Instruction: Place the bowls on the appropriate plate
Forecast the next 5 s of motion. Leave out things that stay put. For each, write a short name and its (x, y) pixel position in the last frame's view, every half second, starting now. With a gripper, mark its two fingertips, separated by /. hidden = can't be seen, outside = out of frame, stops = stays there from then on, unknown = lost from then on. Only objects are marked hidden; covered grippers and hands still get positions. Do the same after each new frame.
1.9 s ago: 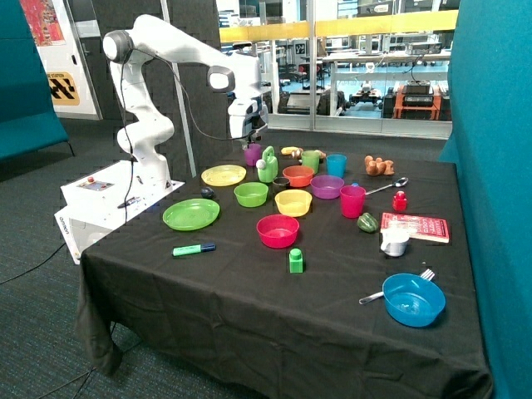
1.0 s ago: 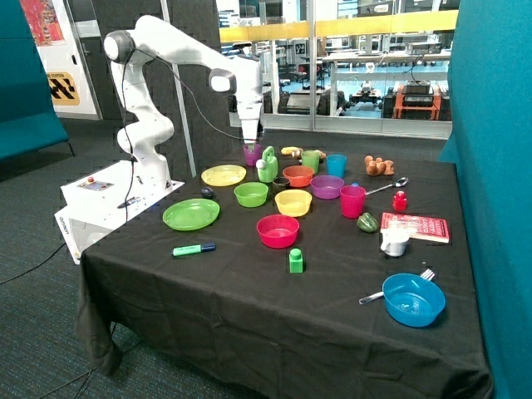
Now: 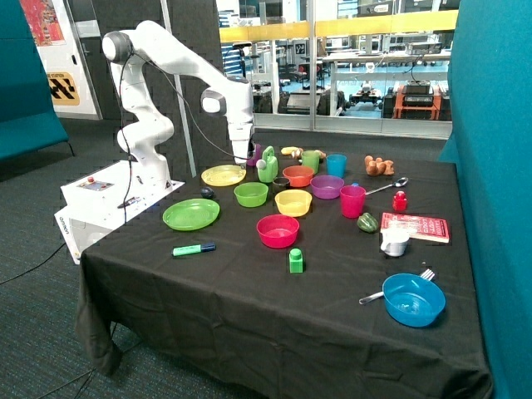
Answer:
green bowl: (251, 195) (251, 195) (251, 195) (251, 195) (251, 195) (251, 195) (251, 195) (250, 196) (250, 194) (248, 186) (238, 182)
gripper: (244, 169)/(244, 165) (244, 174)/(245, 170) (246, 179)/(247, 175) (248, 184)/(249, 179) (250, 187)/(251, 182) (251, 189)/(252, 184) (252, 188)/(252, 185) (251, 188)/(252, 188) (252, 186)/(252, 186) (253, 174)/(253, 174) (244, 171)/(244, 171)

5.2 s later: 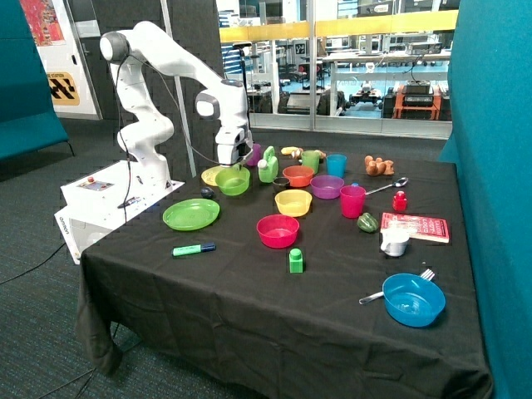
green bowl: (233, 181) (217, 181) (206, 187) (195, 194) (194, 201) (194, 206) stops
gripper: (239, 170)/(239, 170) (226, 171)/(226, 171) (216, 175)/(217, 175) (208, 182)/(208, 182) (204, 192)/(204, 192) (206, 195)/(206, 194) (205, 195)/(206, 195) (209, 193)/(217, 187) (223, 188)/(230, 181) (240, 184)/(244, 178) (252, 183)/(255, 178)

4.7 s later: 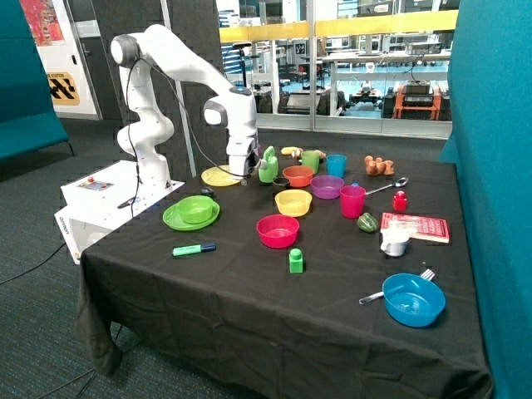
gripper: (246, 184)/(249, 179) (256, 183)/(259, 178) (267, 183)/(269, 178) (277, 187)/(279, 181) (284, 188)/(286, 183) (288, 190)/(290, 185) (291, 192)/(292, 187) (290, 194)/(292, 190) (290, 197)/(292, 193) stops

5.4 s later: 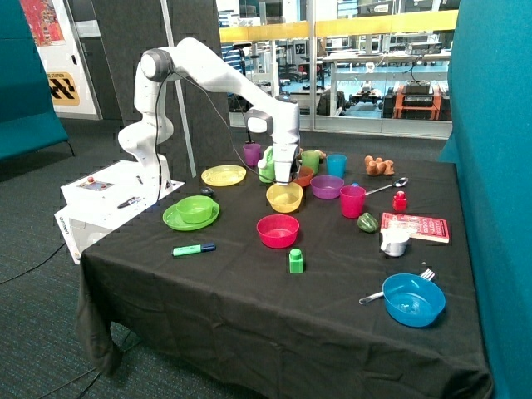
yellow bowl: (284, 198) (281, 185) (274, 171) (265, 162) (254, 155) (249, 154) (244, 152) (243, 151) (243, 154) (239, 157) (234, 163)
gripper: (287, 186)/(287, 186) (283, 174)/(283, 173) (275, 161)/(275, 161) (265, 152)/(265, 152) (252, 146)/(252, 146) (244, 144)/(244, 144) (239, 144)/(239, 144) (238, 144)/(238, 144) (238, 147)/(237, 147) (233, 150)/(233, 150) (227, 156)/(227, 156)

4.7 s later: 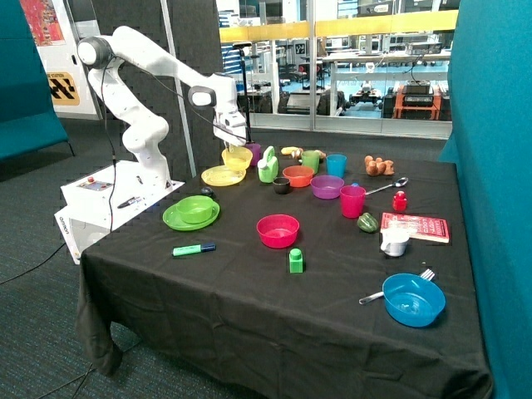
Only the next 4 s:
yellow bowl: (237, 159) (232, 166) (229, 170) stops
gripper: (231, 152)/(231, 152) (225, 159)/(225, 158) (224, 163)/(224, 163) (225, 164)/(224, 164) (225, 164)/(224, 164) (229, 164)/(223, 160) (232, 157)/(227, 153) (233, 155)/(230, 151) (230, 160)/(228, 156)

